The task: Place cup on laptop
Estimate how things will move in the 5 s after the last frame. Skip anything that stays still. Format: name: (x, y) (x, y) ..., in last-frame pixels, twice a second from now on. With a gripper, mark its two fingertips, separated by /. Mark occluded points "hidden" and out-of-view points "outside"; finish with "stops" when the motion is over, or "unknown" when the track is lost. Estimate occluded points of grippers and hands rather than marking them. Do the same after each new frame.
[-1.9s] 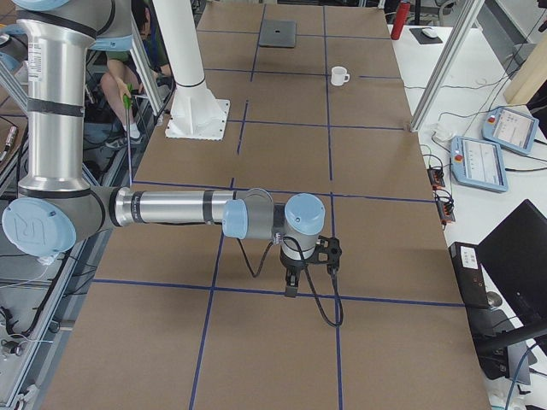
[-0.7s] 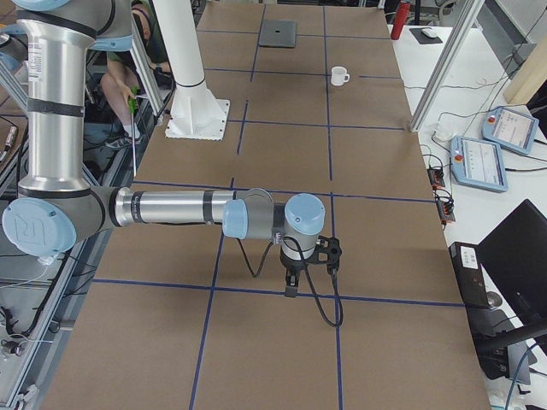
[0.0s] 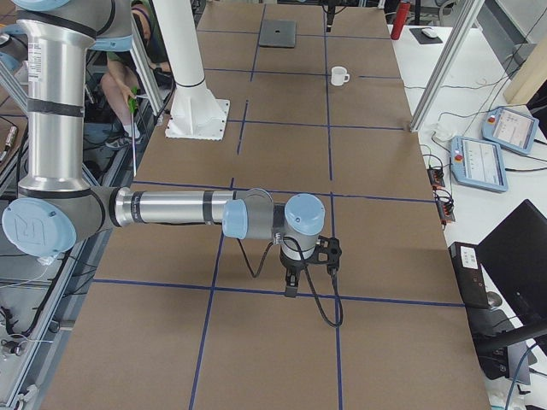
white cup: (339, 76) (339, 76) (339, 76) (339, 76) (339, 76) (339, 76) (341, 72) (337, 55) (316, 38) (295, 21) (285, 20)
robot's left gripper: (328, 26)/(327, 34) (335, 47)/(334, 55) (350, 59)/(349, 68) (352, 67)/(351, 76) (347, 74)/(346, 83) (345, 80)/(344, 85) (347, 79)/(347, 80) (351, 55)/(351, 57) (329, 34)/(329, 36) (301, 24)/(301, 26) (290, 24)/(290, 25)

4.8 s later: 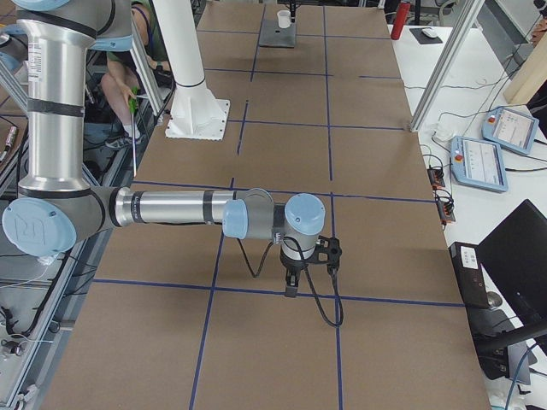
robot's left gripper: (292, 23)/(292, 24) (289, 25)/(289, 26) (288, 26)/(288, 27) (288, 27)/(288, 28) (287, 23)/(288, 29) (296, 24)/(294, 31) (310, 11)/(307, 18) outside/(305, 1) outside stops

